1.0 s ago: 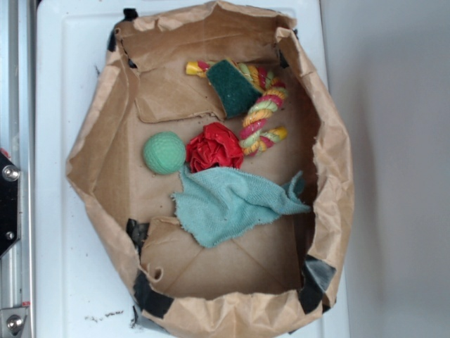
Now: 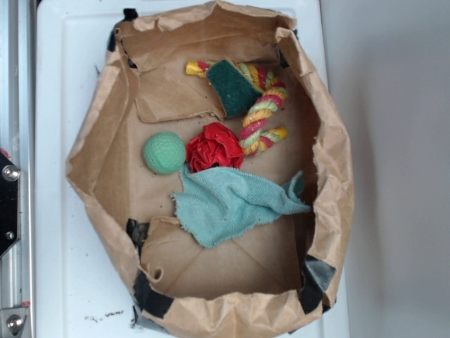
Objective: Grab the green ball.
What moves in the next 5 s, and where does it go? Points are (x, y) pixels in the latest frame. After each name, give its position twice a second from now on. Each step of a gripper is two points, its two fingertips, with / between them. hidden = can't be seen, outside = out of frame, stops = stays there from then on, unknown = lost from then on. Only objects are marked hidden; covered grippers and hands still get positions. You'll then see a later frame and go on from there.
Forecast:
black robot gripper: outside outside (165, 84)/(144, 211) (186, 73)/(163, 179) (190, 70)/(167, 173) (168, 88)/(146, 183) (147, 109)/(127, 194) (156, 114)/(135, 195) (166, 117)/(146, 196) (172, 116)/(149, 198) (171, 126)/(152, 188)

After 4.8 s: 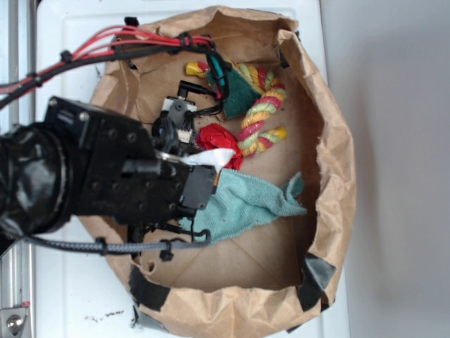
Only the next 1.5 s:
black robot gripper: (172, 117)/(148, 199) (169, 135)/(156, 177) (168, 133)/(158, 175) (169, 118)/(162, 161)

